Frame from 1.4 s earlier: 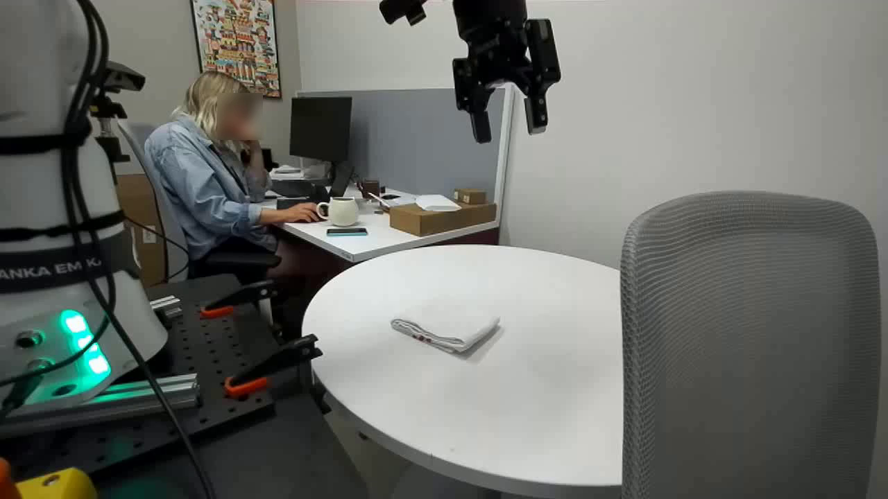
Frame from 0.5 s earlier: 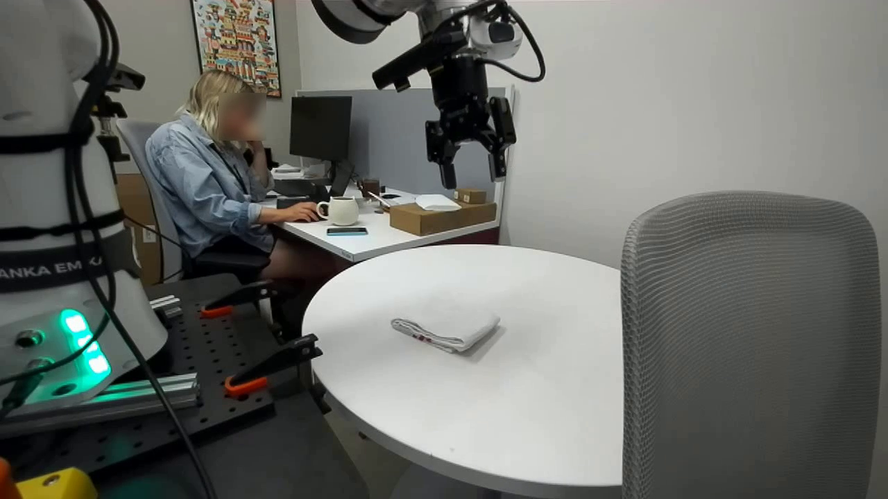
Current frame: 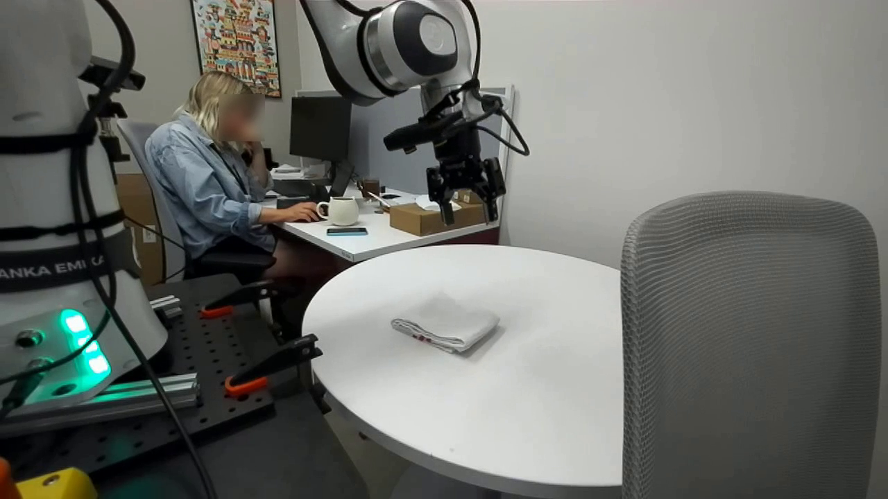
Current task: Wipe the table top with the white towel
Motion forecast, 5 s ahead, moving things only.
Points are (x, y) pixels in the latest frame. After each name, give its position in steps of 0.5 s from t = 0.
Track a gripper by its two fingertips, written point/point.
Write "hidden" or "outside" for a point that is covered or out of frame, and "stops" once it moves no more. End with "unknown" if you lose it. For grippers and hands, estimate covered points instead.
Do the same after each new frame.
folded white towel: (445, 324) (445, 324) (445, 324) (446, 325) (446, 325) (442, 325) (433, 323) (431, 322) (427, 322) (422, 314) (448, 309)
gripper: (491, 224)/(452, 224) (477, 274)/(441, 269) (475, 299)/(440, 292) (464, 323)/(431, 314) (463, 330)/(442, 325) (454, 332)/(453, 331) (440, 331)/(438, 330) (444, 323)/(439, 322) (437, 323)/(435, 323) (425, 314)/(422, 313) (456, 308)/(453, 308)

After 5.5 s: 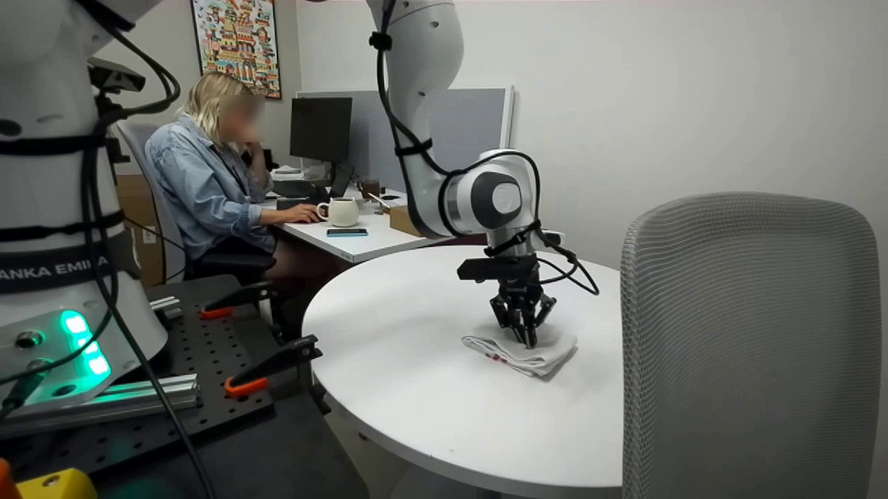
folded white towel: (522, 345) (524, 378) (455, 337) (453, 306) (495, 305) (562, 353) (515, 358) (442, 336) (370, 304) (360, 293) (436, 313)
gripper: (528, 345)/(525, 345) (535, 380)/(532, 379) (464, 337)/(462, 336) (459, 305)/(457, 305) (504, 305)/(502, 305) (571, 354)/(568, 353) (541, 371)/(537, 371) (452, 333)/(449, 333) (378, 300)/(375, 300) (361, 287)/(359, 287) (445, 311)/(442, 311)

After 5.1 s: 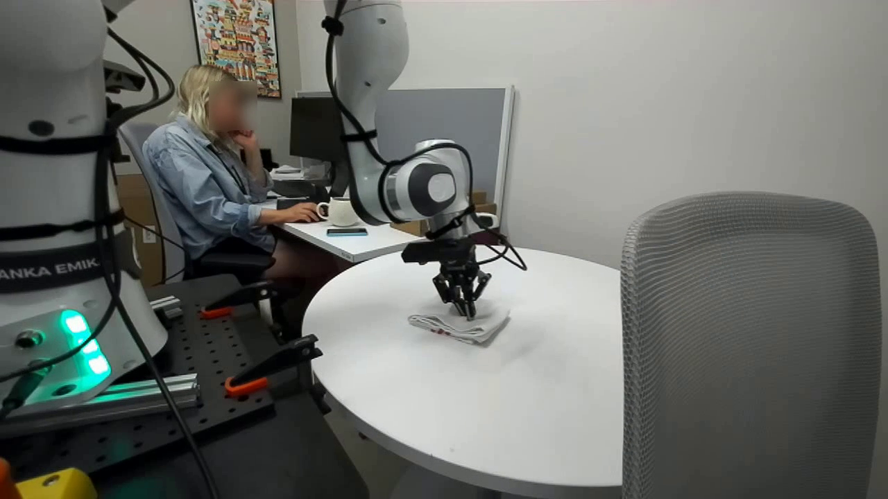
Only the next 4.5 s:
folded white towel: (461, 320) (498, 318) (486, 297) (432, 281) (390, 285) (411, 316) (444, 357) (465, 366) (462, 348) (459, 342)
gripper: (467, 316)/(464, 316) (516, 325)/(513, 325) (496, 288)/(494, 288) (432, 269)/(430, 270) (380, 276)/(378, 277) (419, 312)/(417, 312) (453, 358)/(450, 358) (475, 362)/(473, 362) (474, 341)/(462, 335) (487, 325)/(459, 311)

